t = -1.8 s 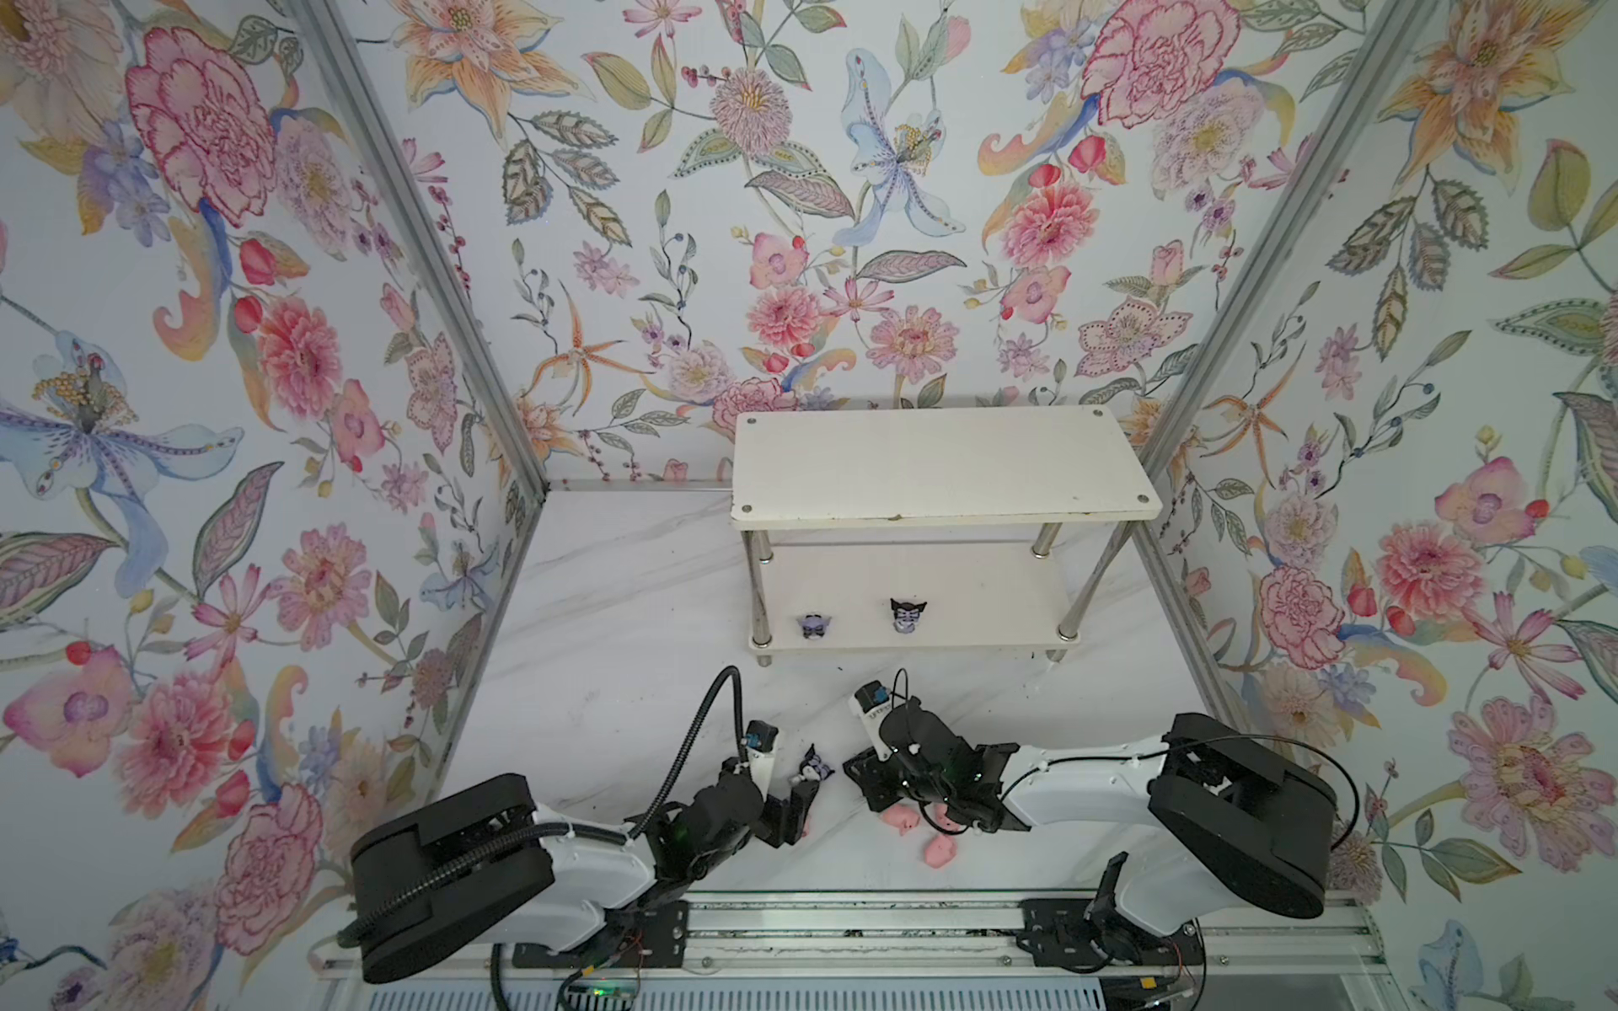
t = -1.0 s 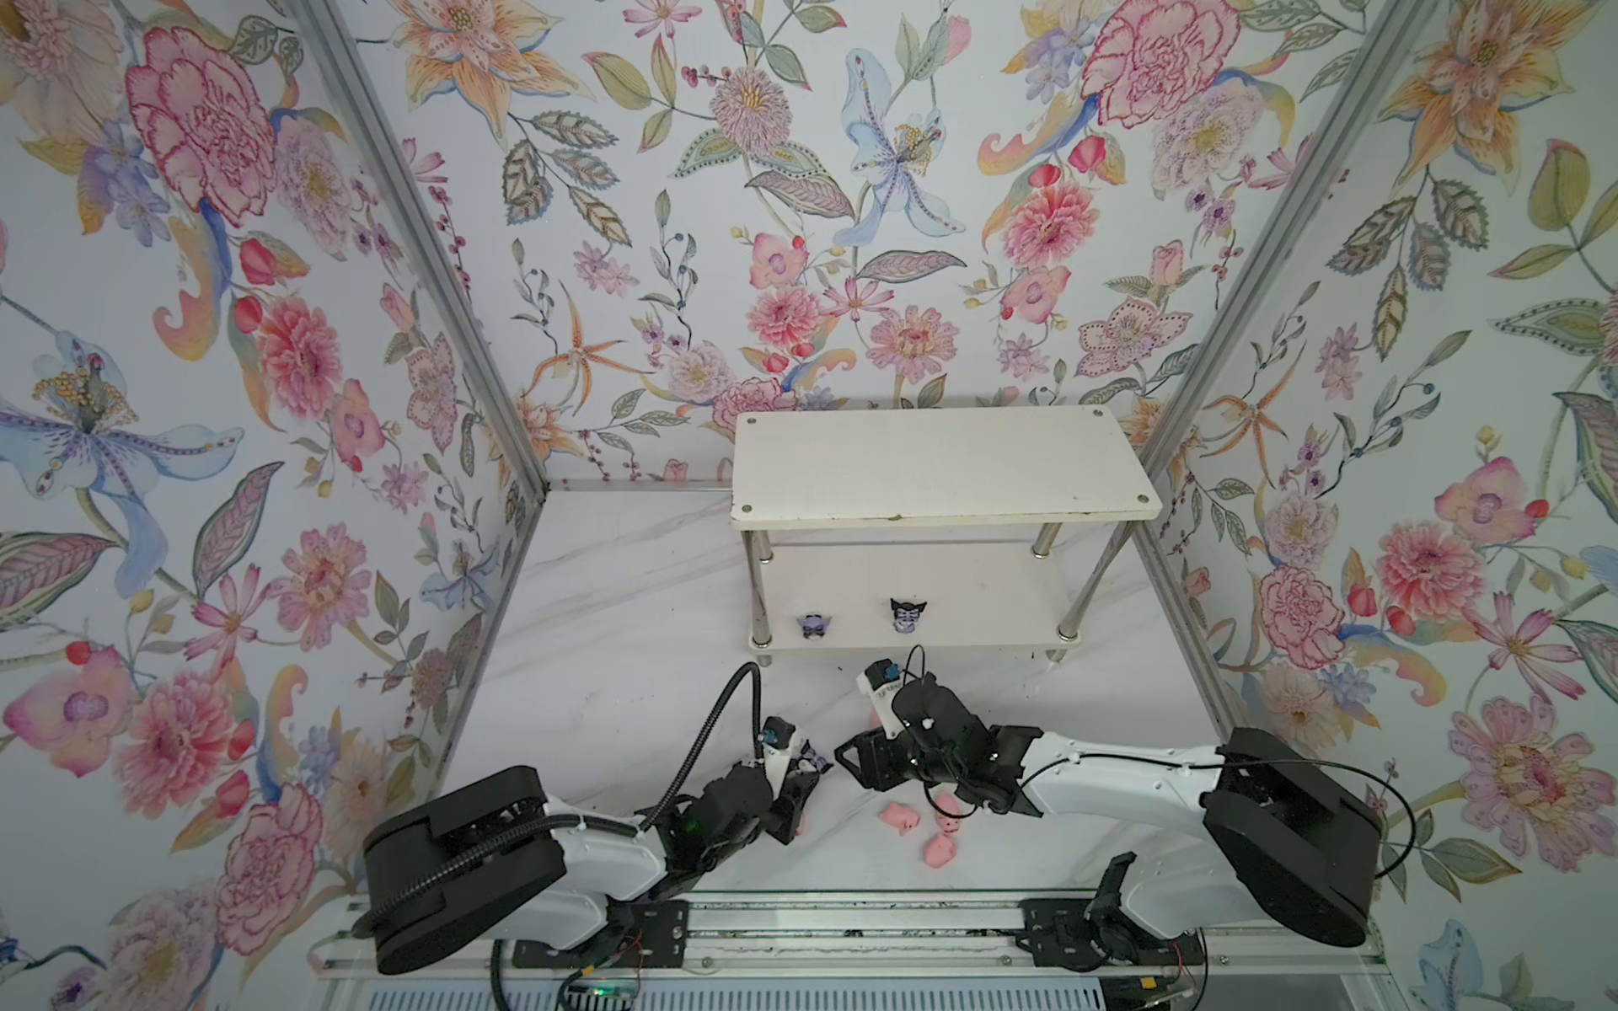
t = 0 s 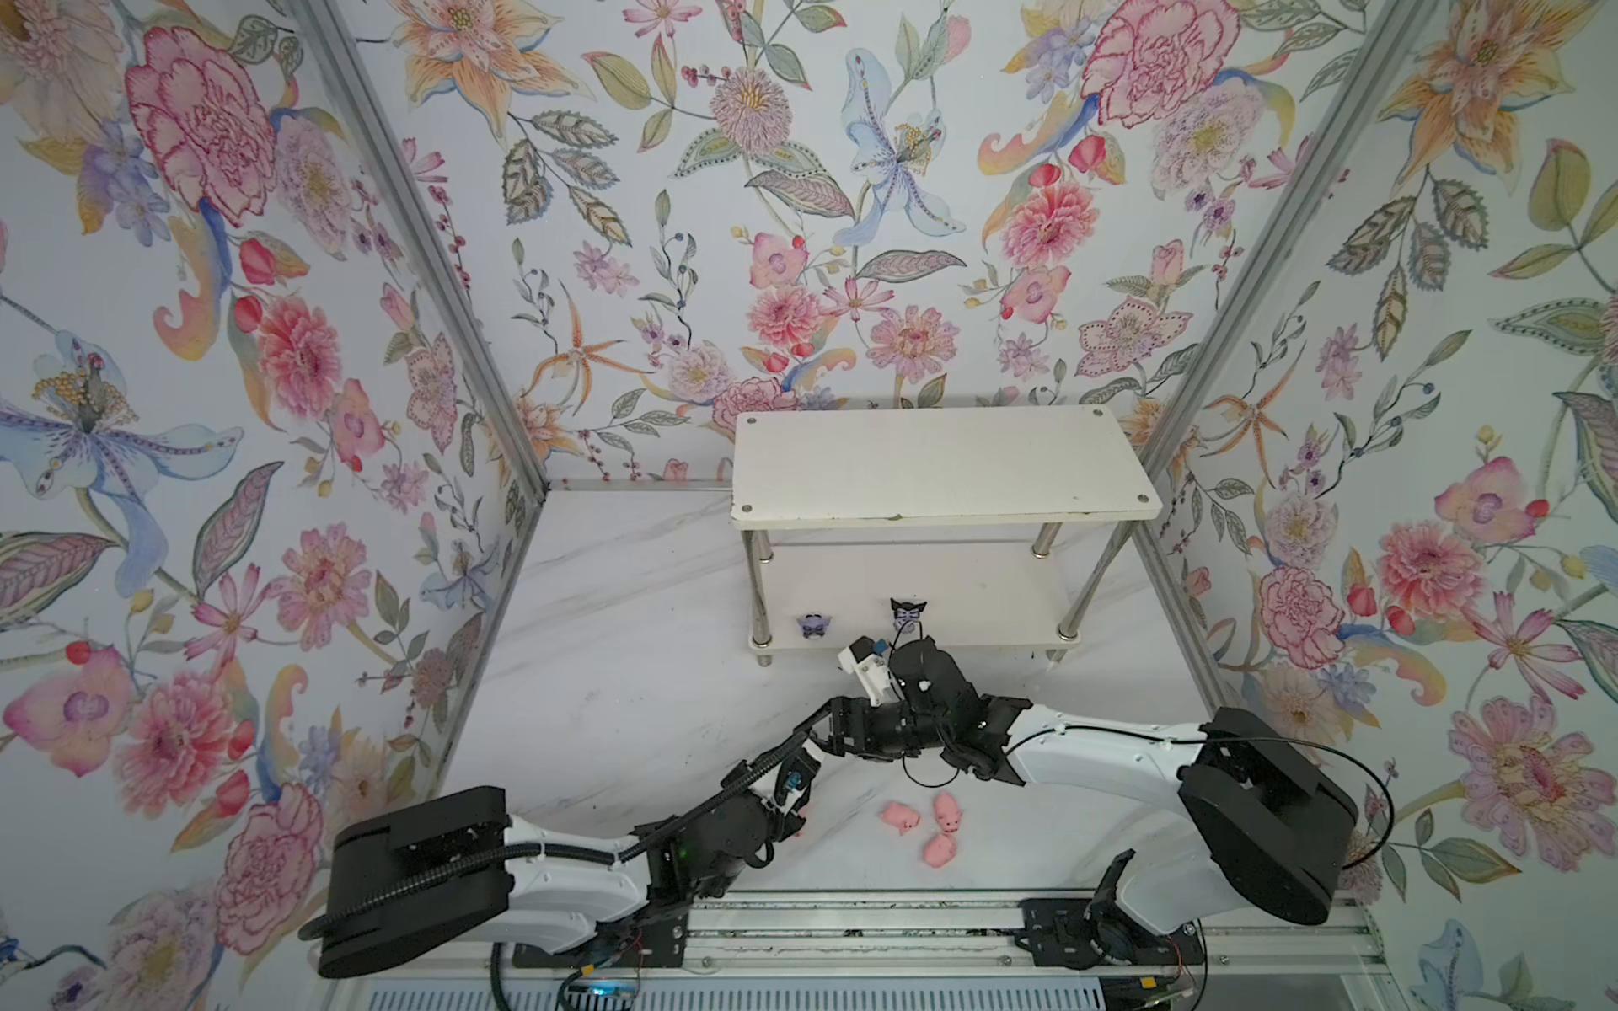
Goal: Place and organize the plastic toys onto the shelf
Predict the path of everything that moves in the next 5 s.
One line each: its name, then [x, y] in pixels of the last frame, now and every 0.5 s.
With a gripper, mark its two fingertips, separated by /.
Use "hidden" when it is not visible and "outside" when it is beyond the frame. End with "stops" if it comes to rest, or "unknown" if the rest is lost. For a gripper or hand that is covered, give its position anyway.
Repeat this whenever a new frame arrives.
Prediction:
black-eared purple figurine: [806, 743] hidden hidden [913, 700] hidden hidden hidden hidden [996, 614] stops
left gripper: [794, 743]/[817, 761] [814, 743]/[834, 763] [764, 713]/[822, 751] [741, 700]/[799, 728] [741, 700]/[797, 728] [739, 699]/[795, 725] [738, 698]/[794, 723] [736, 699]/[791, 723] [732, 702]/[786, 723] [722, 707]/[773, 721] [711, 706]/[761, 714]
right gripper: [806, 743]/[809, 720] [801, 736]/[806, 718] [814, 741]/[817, 723] [917, 696]/[926, 672] [964, 648]/[978, 631] [980, 623]/[997, 610] [975, 616]/[1001, 607] [973, 623]/[1004, 616] [971, 638]/[1004, 633] [889, 675]/[914, 668] [825, 674]/[844, 666]

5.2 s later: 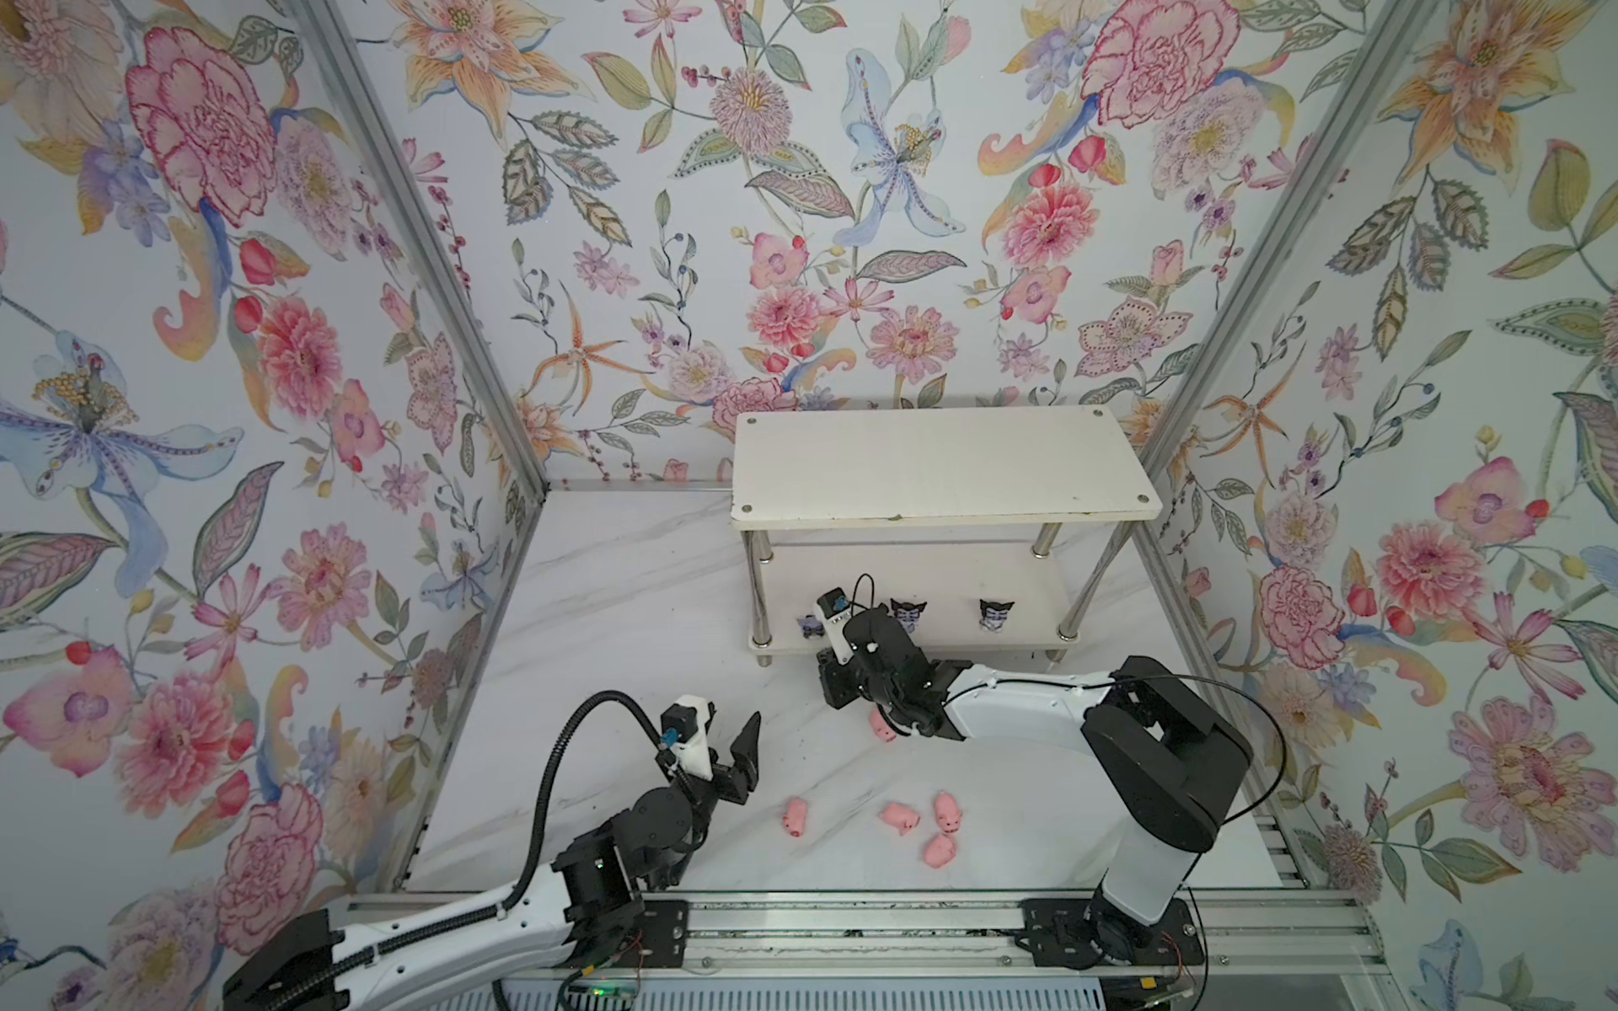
pink toy pig: [882, 723] [882, 723] [882, 723] [882, 723] [882, 723] hidden hidden hidden hidden [979, 663] [1049, 615]
left gripper: [708, 703]/[759, 710] [710, 705]/[761, 712] [719, 712]/[765, 722] [731, 720]/[771, 733] [748, 731]/[785, 746] [748, 726]/[789, 741] [748, 723]/[791, 738] [748, 723]/[791, 738] [762, 732]/[802, 752] [819, 763]/[851, 790] [882, 778]/[910, 811]
right gripper: [819, 660]/[837, 652] [813, 639]/[830, 631] [859, 677]/[882, 666] [918, 730]/[948, 715] [925, 772]/[953, 756] [887, 755]/[915, 739] [862, 741]/[890, 725] [855, 730]/[885, 718] [874, 723]/[896, 710] [974, 677]/[992, 665] [1041, 629]/[1061, 618]

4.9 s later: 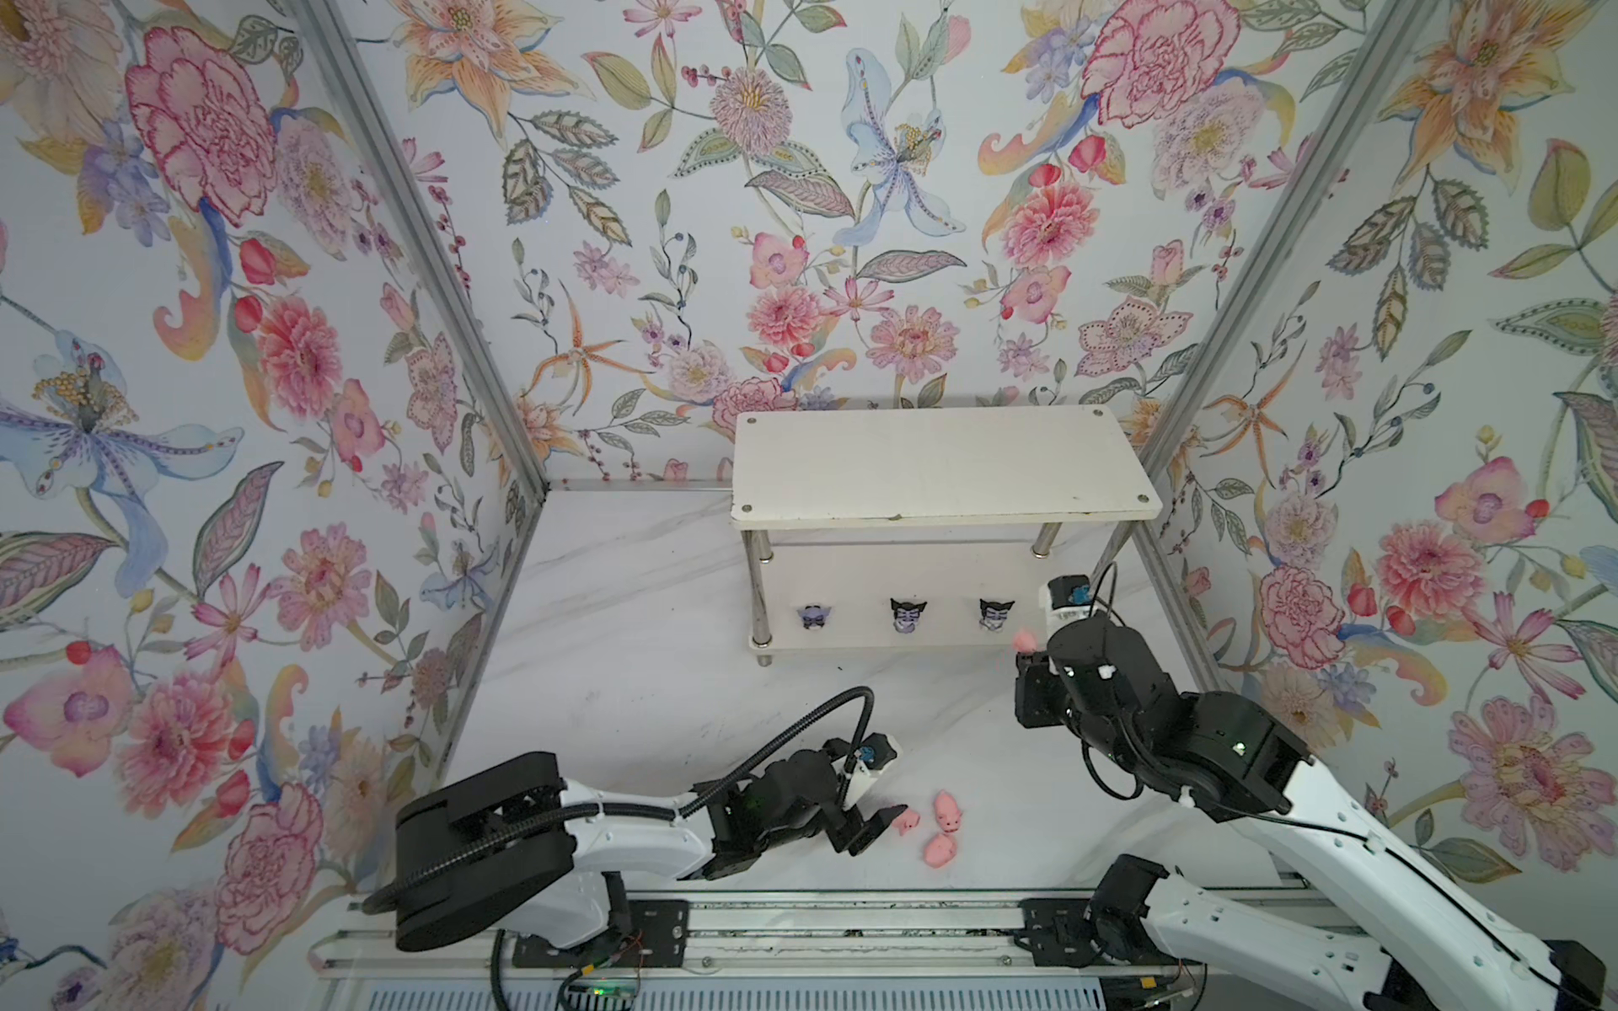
pink toy pig: [1024, 645] [1100, 556] hidden [1087, 480] [1083, 480] hidden hidden hidden hidden hidden [1110, 478]
left gripper: [877, 773]/[908, 806] [893, 790]/[915, 824] [895, 795]/[915, 830] [895, 796]/[917, 833] [895, 796]/[918, 834] [895, 796]/[919, 836] [895, 796]/[920, 837] [895, 796]/[920, 837] [895, 796]/[920, 837] [888, 789]/[915, 829] [864, 762]/[895, 800]
right gripper: [1016, 657]/[1036, 647] [1088, 548]/[1106, 533] [1083, 488]/[1097, 469] [1080, 484]/[1093, 464] [1076, 490]/[1090, 464] [1071, 480]/[1088, 454] [1059, 468]/[1075, 445] [1087, 473]/[1097, 447] [1092, 478]/[1102, 452] [1066, 512]/[1080, 488] [1014, 652]/[1034, 632]

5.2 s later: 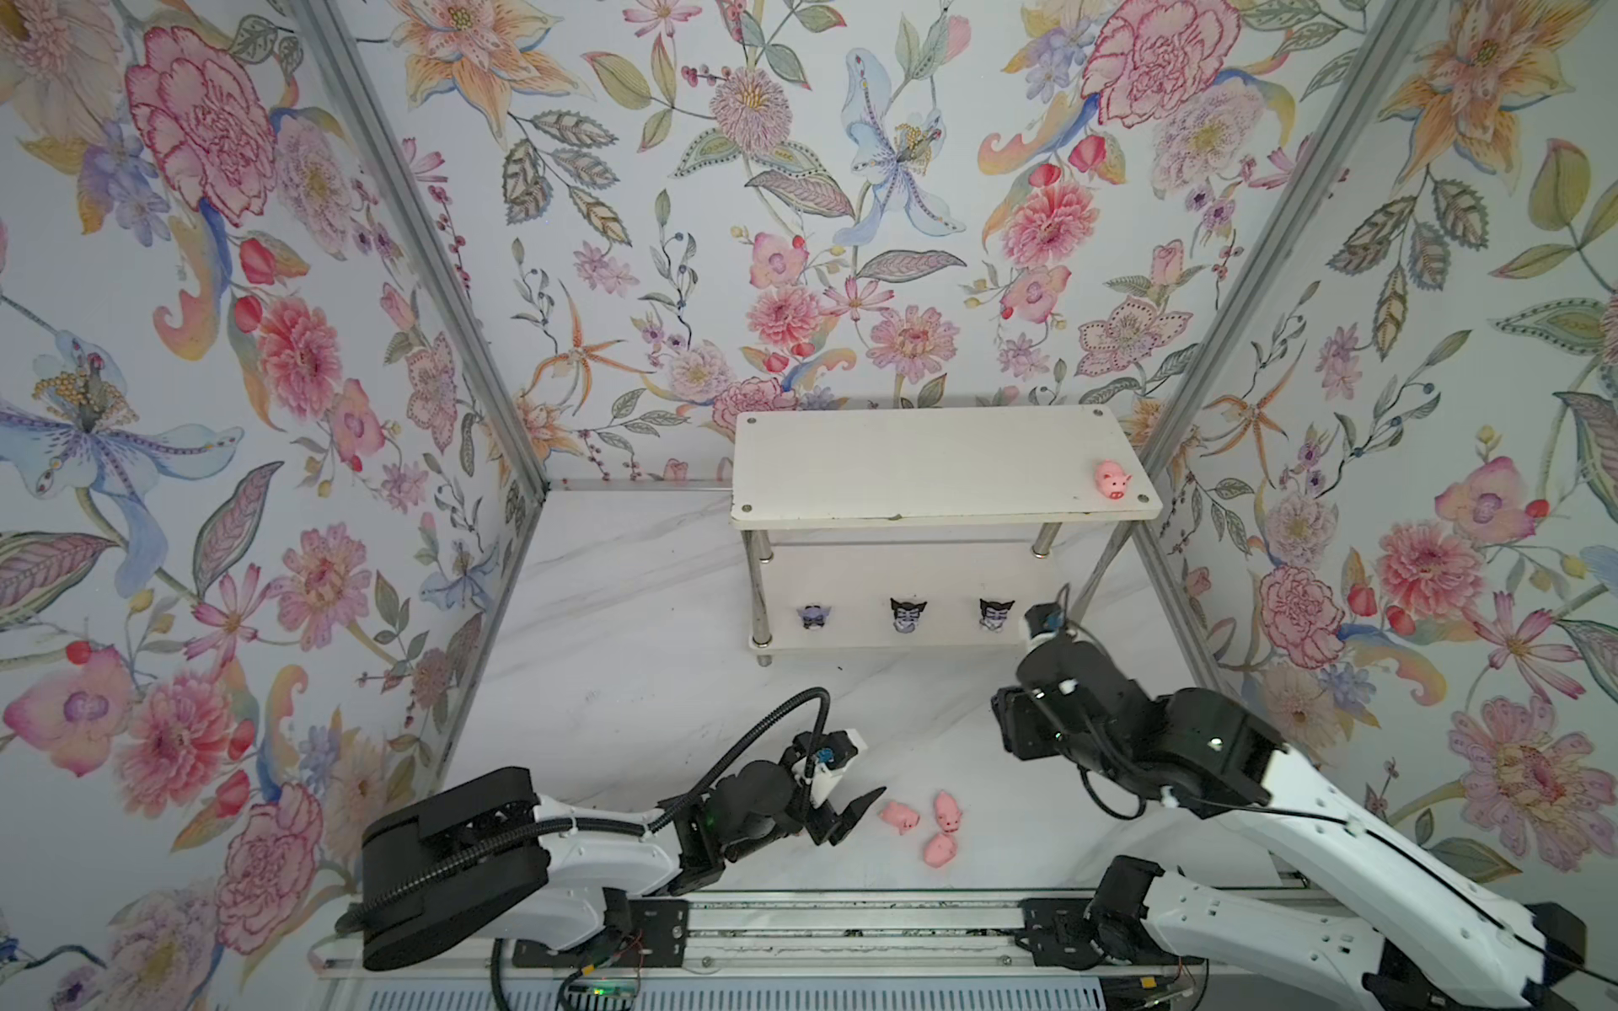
pink toy pig: [900, 816] hidden [900, 816] [900, 816] [887, 818] [880, 819] [869, 823] [860, 828] [859, 829] [855, 831] [843, 834]
left gripper: [854, 751]/[887, 789] [839, 738]/[872, 771] [824, 725]/[859, 756] [834, 743]/[867, 768] [846, 746]/[878, 775] [858, 753]/[885, 782] [851, 745]/[875, 773] [841, 734]/[863, 762] [829, 727]/[858, 753] [827, 723]/[857, 749] [814, 718]/[847, 739]
right gripper: [994, 708]/[1016, 690] [882, 806]/[905, 791] [890, 799]/[915, 789] [953, 751]/[976, 738] [908, 793]/[931, 782] [893, 794]/[916, 782] [869, 794]/[892, 782] [856, 775]/[878, 762] [881, 772]/[904, 761] [875, 814]/[896, 800] [855, 795]/[876, 781]

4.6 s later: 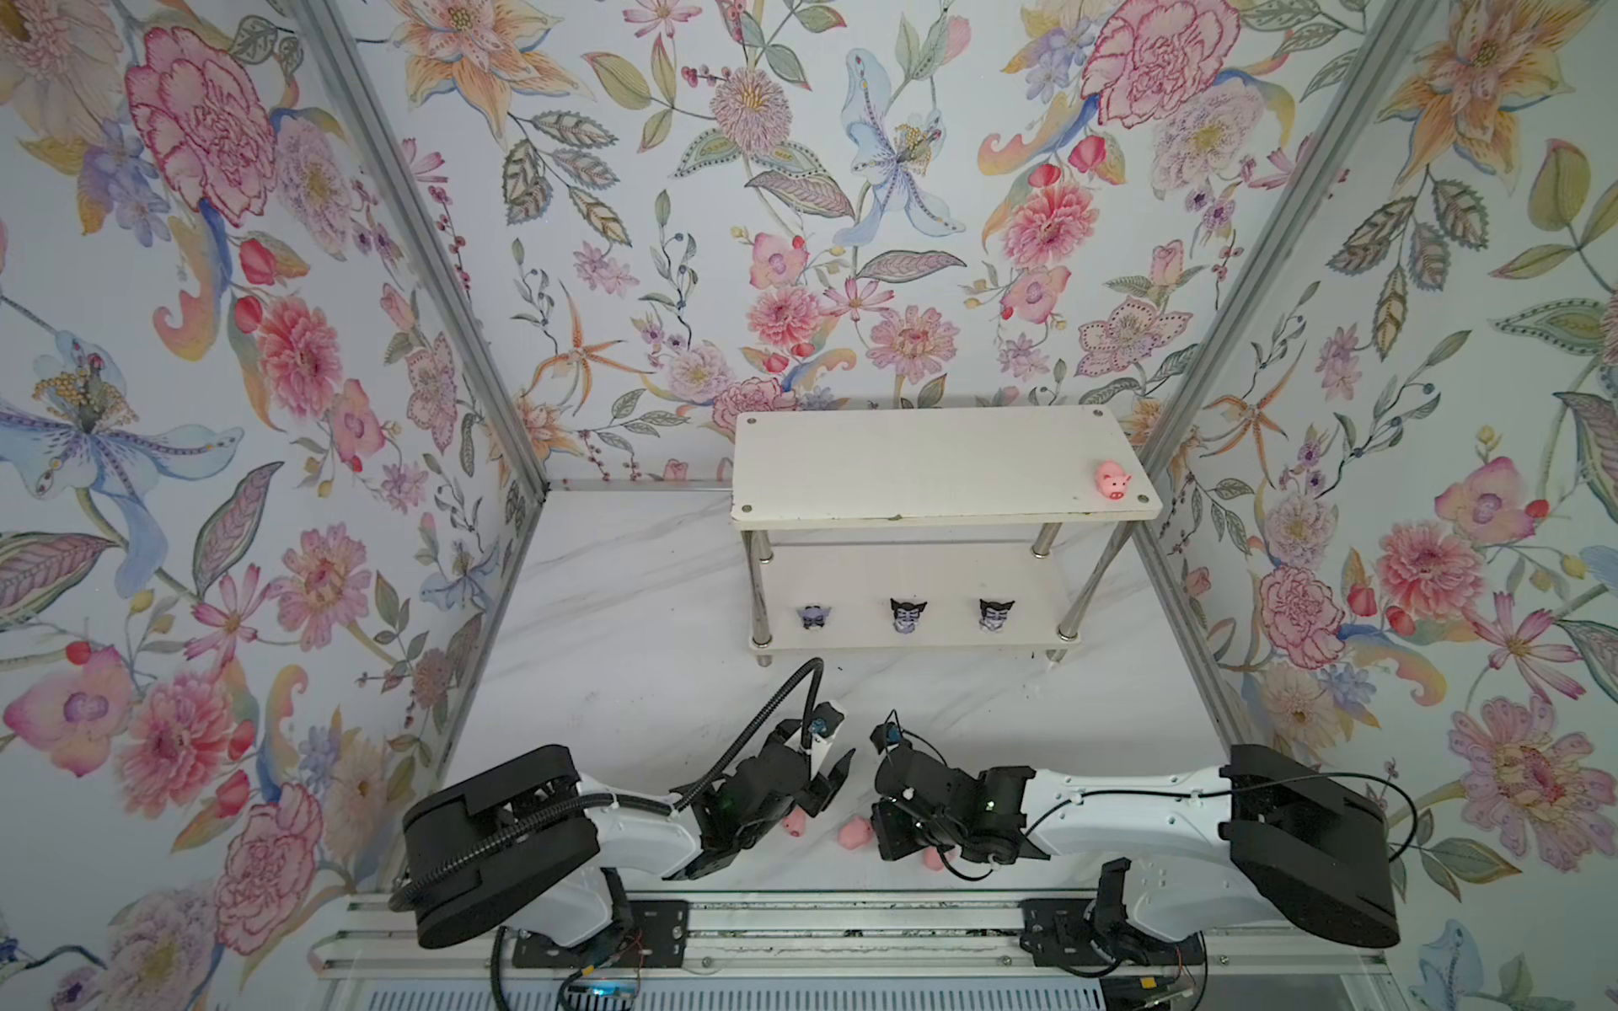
pink toy pig: [854, 832] [840, 835] [832, 839] [832, 842] hidden hidden [901, 796] [892, 797] [878, 799] [861, 794] [845, 790]
left gripper: [827, 723]/[857, 748] [811, 717]/[844, 737] [795, 711]/[830, 728] [784, 707]/[818, 724] stops
right gripper: [872, 824]/[892, 809] [850, 788]/[872, 774] [832, 790]/[854, 777] [821, 835]/[844, 822] [843, 829]/[865, 816] [886, 799]/[907, 786] [897, 800]/[915, 784] [895, 808]/[911, 790] [881, 802]/[900, 786] [868, 804]/[887, 787] [854, 813]/[872, 795]

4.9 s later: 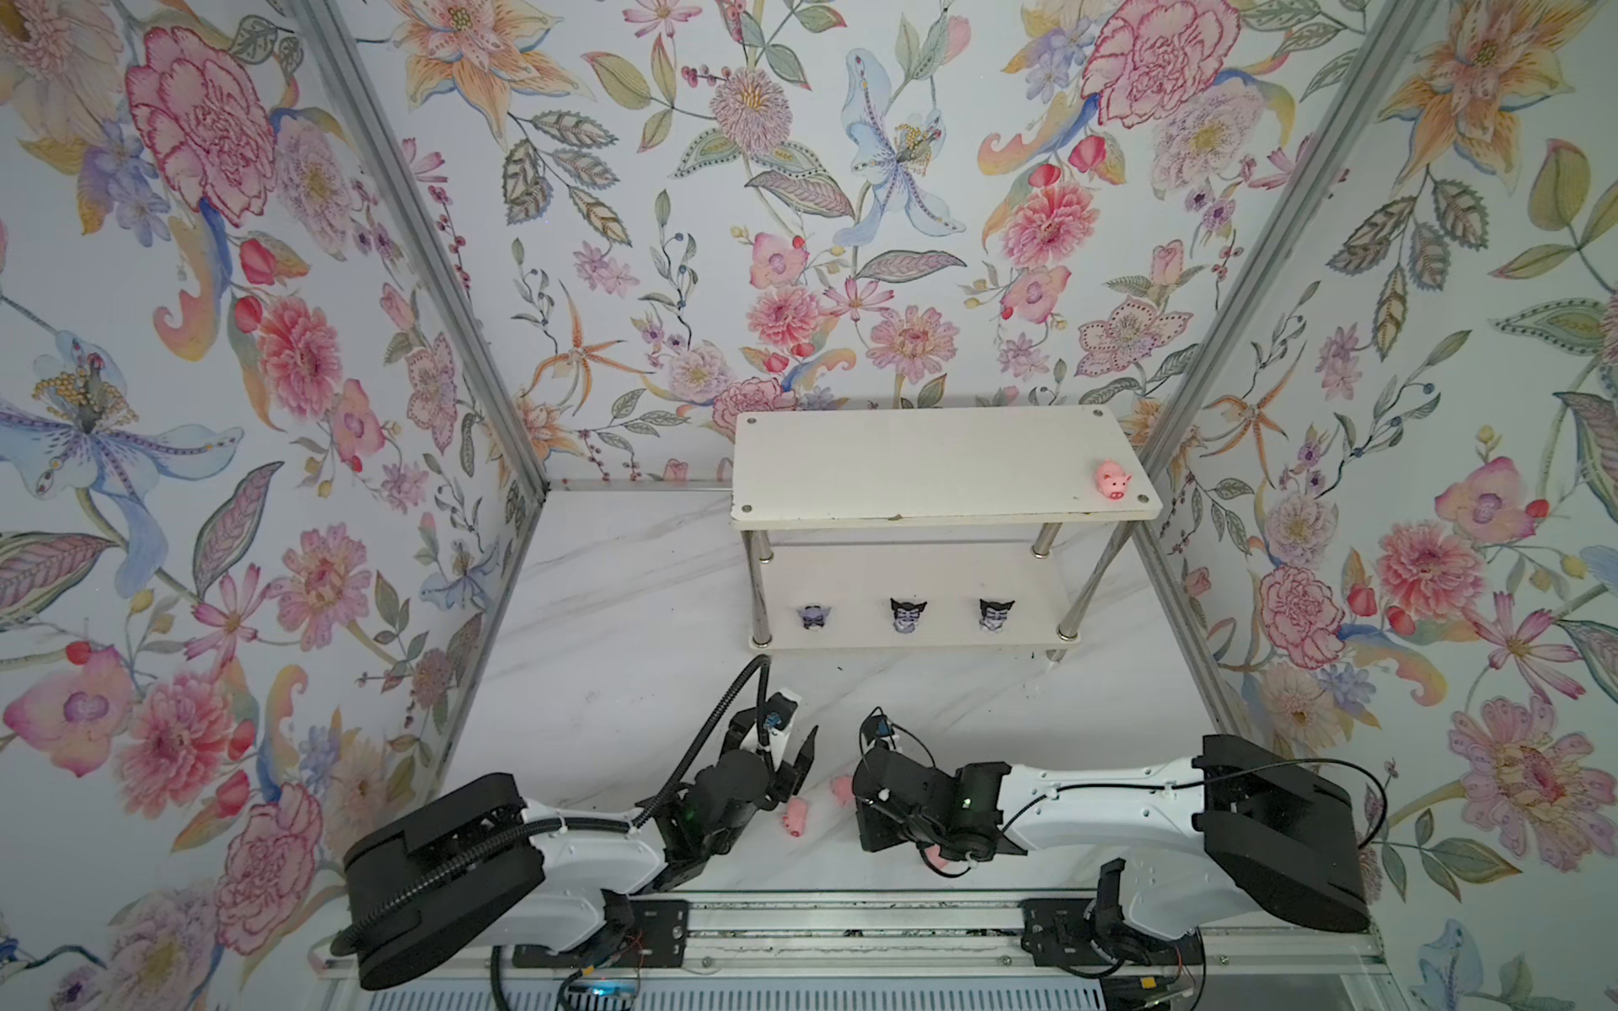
pink toy pig: [844, 789] [846, 793] [843, 785] [837, 768] hidden hidden hidden hidden [822, 753] [822, 753] hidden
right gripper: [854, 814]/[872, 796] [853, 809]/[871, 791] [844, 791]/[863, 774] [828, 772]/[848, 757] [818, 782]/[838, 765] [812, 784]/[833, 766] [810, 779]/[830, 762] [822, 775]/[842, 758] [861, 760]/[880, 746] [923, 716]/[946, 703] [884, 729]/[907, 715]

